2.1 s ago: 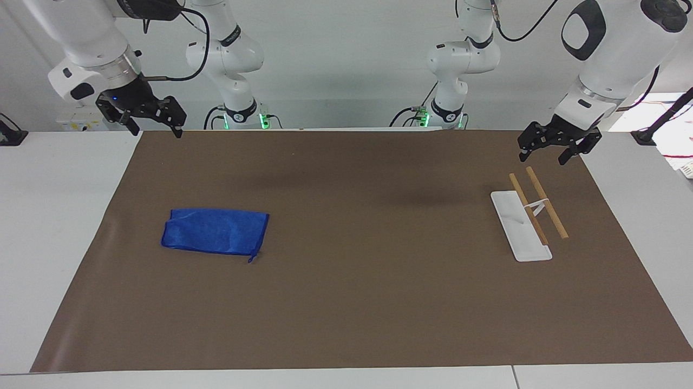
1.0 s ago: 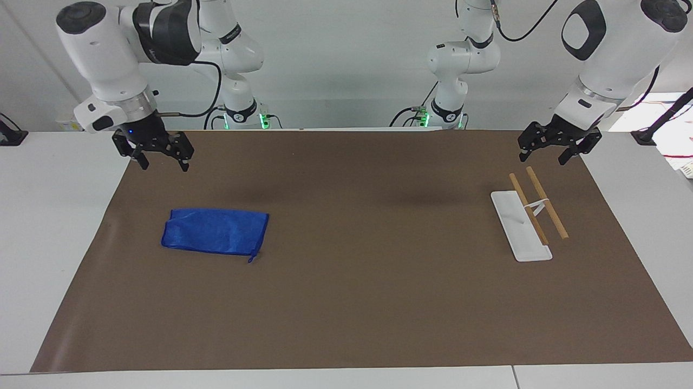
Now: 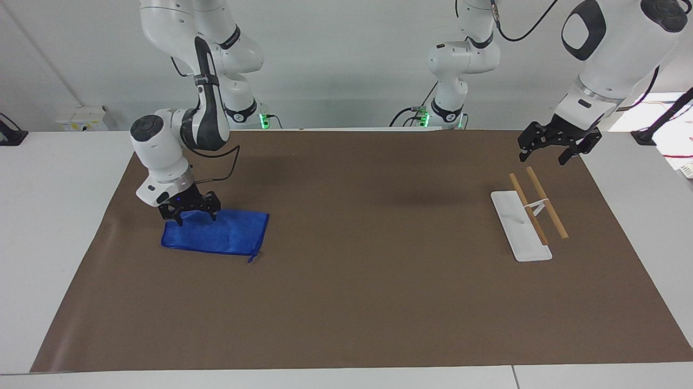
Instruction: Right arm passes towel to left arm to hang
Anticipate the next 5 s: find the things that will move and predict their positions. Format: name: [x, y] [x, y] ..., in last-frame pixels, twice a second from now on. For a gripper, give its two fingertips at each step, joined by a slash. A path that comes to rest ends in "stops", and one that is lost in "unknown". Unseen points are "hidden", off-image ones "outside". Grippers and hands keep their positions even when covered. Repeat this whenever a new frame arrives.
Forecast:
blue towel: [215, 231] [215, 231] [215, 232] [220, 232] [236, 229] [281, 217] [355, 209] [414, 193] [434, 179] stops
robot's left gripper: [524, 159]/[561, 162] [524, 159]/[561, 162] [524, 159]/[561, 162] [524, 159]/[561, 162] [524, 159]/[561, 162] [524, 159]/[561, 162] [518, 159]/[555, 162] [505, 172]/[532, 165] [486, 200]/[486, 178] [471, 209]/[465, 183] [457, 203]/[451, 175]
robot's right gripper: [183, 226]/[214, 221] [180, 228]/[210, 223] [190, 230]/[208, 227] [201, 227]/[203, 226] [220, 215]/[222, 215] [278, 199]/[279, 199] [357, 196]/[358, 196] [417, 175]/[418, 175] [436, 162]/[437, 162] stops

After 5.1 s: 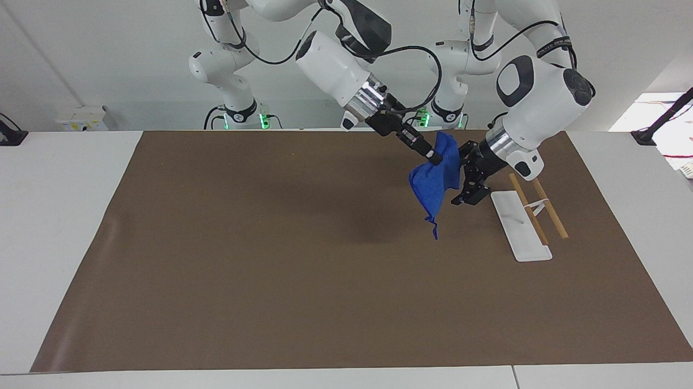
blue towel: [434, 177] [432, 178] [433, 180] [444, 192] [477, 214] [492, 214] [524, 209] [547, 206] [547, 206] [535, 214] [533, 215]
robot's left gripper: [456, 203]/[450, 175] [442, 199]/[440, 186] [443, 192]/[443, 191] [460, 197]/[459, 196] [484, 203]/[483, 202] [509, 203]/[509, 203] [561, 202]/[561, 202] [594, 192]/[594, 192] [594, 191]/[593, 190] [587, 195]/[582, 190] [615, 199]/[598, 179]
robot's right gripper: [438, 162]/[439, 163] [438, 163]/[438, 164] [437, 165]/[438, 165] [417, 180]/[425, 182] [325, 228]/[348, 225] [246, 234]/[276, 233] [180, 201]/[215, 201] [138, 139]/[179, 140] [137, 144]/[178, 145] [135, 143]/[177, 144] [142, 143]/[183, 145]

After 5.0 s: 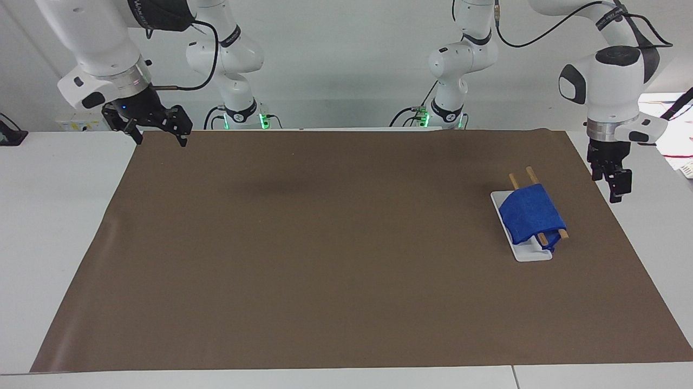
robot's left gripper: [616, 200]/[599, 180] [591, 224]/[588, 202] [553, 212]/[574, 197] [547, 172]/[580, 166] [532, 156]/[568, 154] stops

